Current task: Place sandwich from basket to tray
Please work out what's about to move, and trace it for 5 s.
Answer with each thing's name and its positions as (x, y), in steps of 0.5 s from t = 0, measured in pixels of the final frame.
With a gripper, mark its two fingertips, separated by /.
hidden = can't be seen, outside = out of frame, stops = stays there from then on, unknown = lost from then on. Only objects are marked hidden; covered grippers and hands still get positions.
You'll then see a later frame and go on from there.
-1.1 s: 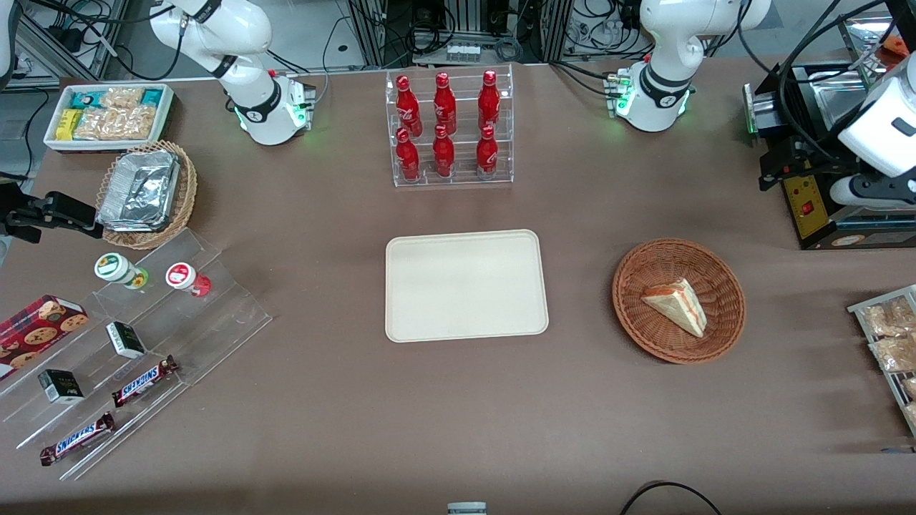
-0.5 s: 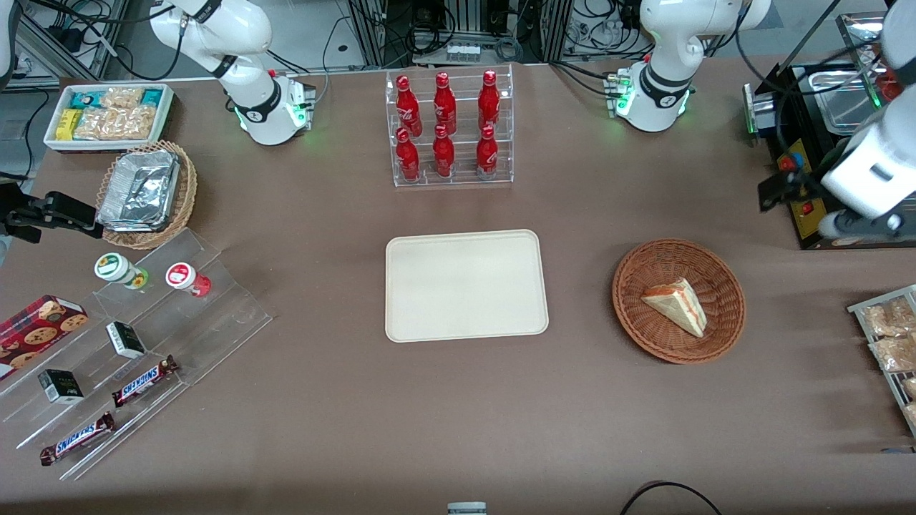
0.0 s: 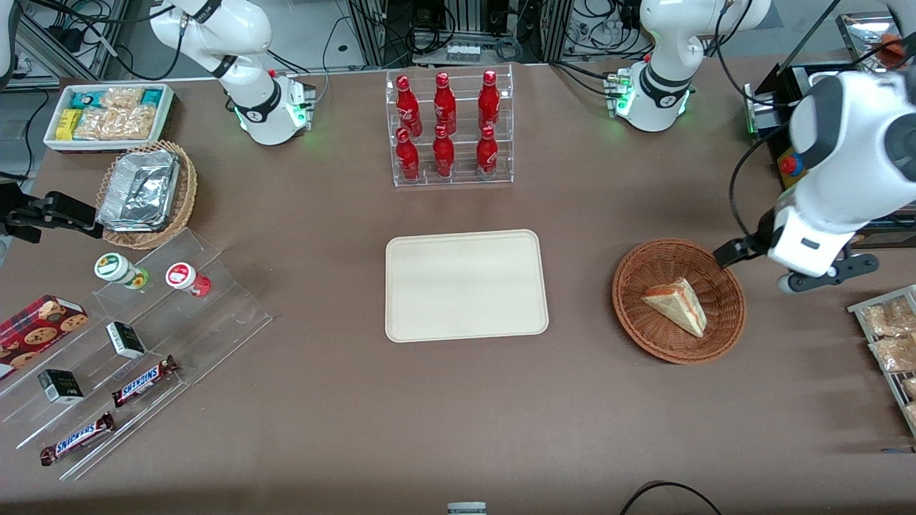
triangular sandwich: (678, 305) (678, 305) (678, 305) (678, 305) (678, 307) (678, 298) (615, 288) (537, 279) (488, 277) (467, 278) (467, 282)
gripper: (722, 263)/(769, 250) (696, 290)/(725, 263) (680, 304)/(702, 275) (669, 309)/(691, 281) (673, 304)/(682, 291) (679, 291)/(683, 285) (618, 276)/(624, 272) (533, 258)/(540, 257) (478, 259)/(484, 258) (465, 262)/(471, 262) (465, 267)/(471, 267)

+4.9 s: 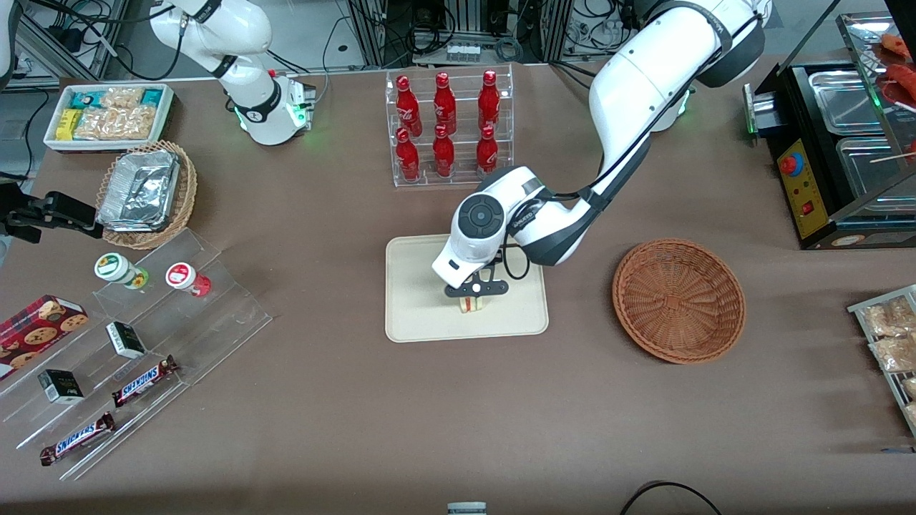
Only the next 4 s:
gripper: (466, 268)/(472, 267) (452, 269)/(478, 267) (475, 274)/(519, 265) (571, 267)/(618, 249) (630, 252)/(682, 234) (678, 231)/(735, 216) (727, 213)/(786, 202) (762, 199)/(824, 190) (784, 185)/(848, 176)

